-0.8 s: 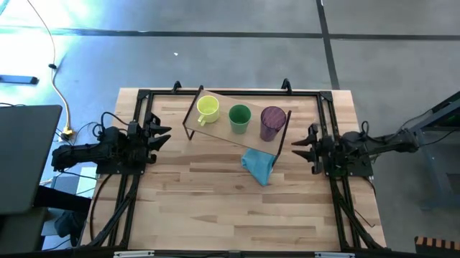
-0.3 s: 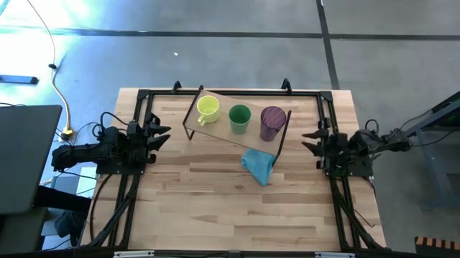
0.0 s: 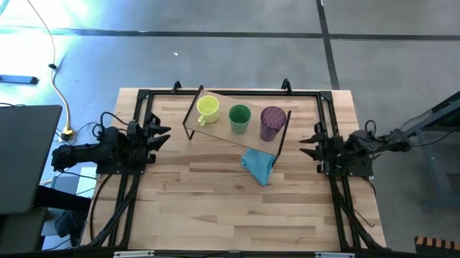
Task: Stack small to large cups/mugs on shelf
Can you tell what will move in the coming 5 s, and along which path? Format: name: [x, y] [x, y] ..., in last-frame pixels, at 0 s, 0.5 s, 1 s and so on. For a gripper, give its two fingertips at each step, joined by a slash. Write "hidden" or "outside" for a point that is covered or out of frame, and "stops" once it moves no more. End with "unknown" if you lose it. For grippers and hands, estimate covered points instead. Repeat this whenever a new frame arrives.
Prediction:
robot's left gripper: [171, 129]/[170, 135] [171, 129]/[170, 135] [172, 131]/[172, 138] [173, 132]/[172, 139] [174, 134]/[173, 141] [176, 143]/[175, 149] [179, 141]/[178, 147] [180, 143]/[180, 149] [180, 147]/[180, 154] [180, 148]/[180, 154] [180, 152]/[179, 159]
robot's right gripper: [299, 149]/[299, 142] [298, 159]/[297, 153] [295, 160]/[294, 154] [293, 164]/[291, 158] [296, 173]/[294, 167] [294, 169]/[292, 163] stops

